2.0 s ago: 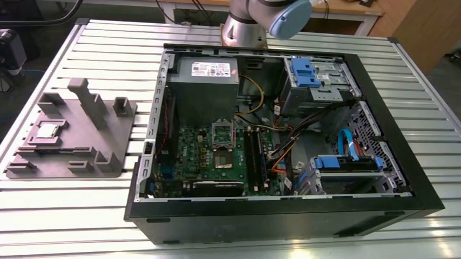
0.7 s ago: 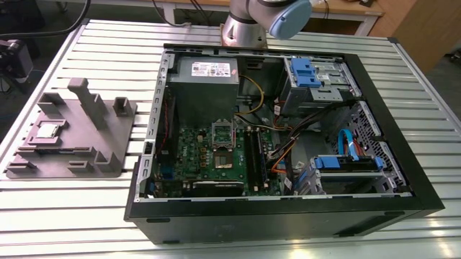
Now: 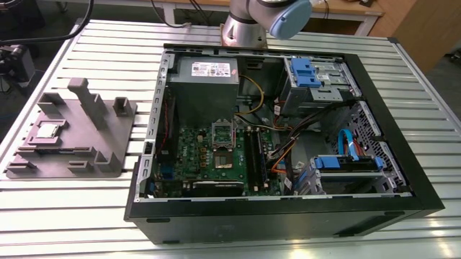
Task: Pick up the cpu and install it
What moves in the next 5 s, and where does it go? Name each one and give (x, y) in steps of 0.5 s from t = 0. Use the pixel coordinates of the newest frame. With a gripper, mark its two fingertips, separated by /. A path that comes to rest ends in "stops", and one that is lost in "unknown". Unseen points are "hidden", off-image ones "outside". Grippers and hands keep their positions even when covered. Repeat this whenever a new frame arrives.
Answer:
gripper: (34, 102)/(6, 101) (35, 104)/(7, 104) (37, 106)/(10, 106) (39, 107)/(11, 107) (40, 109)/(12, 109) (40, 111)/(13, 111) (41, 112)/(14, 112) (41, 112)/(14, 112) (41, 112)/(14, 113) (43, 114)/(16, 114) (44, 116)/(18, 116)

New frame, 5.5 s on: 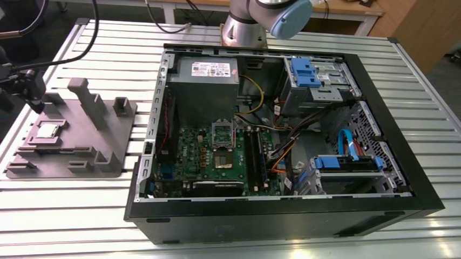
gripper: (46, 117)/(19, 117) (47, 118)/(21, 119) (47, 119)/(21, 119) (48, 120)/(22, 120) (50, 121)/(24, 122) (53, 126)/(29, 126) (55, 128)/(31, 128) (59, 132)/(35, 132) (60, 133)/(37, 133) (62, 134)/(38, 135) (64, 137)/(39, 137)

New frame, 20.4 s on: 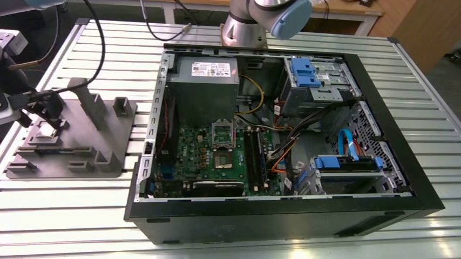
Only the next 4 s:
gripper: (63, 132)/(37, 132) (62, 131)/(36, 130) (59, 128)/(33, 127) stops

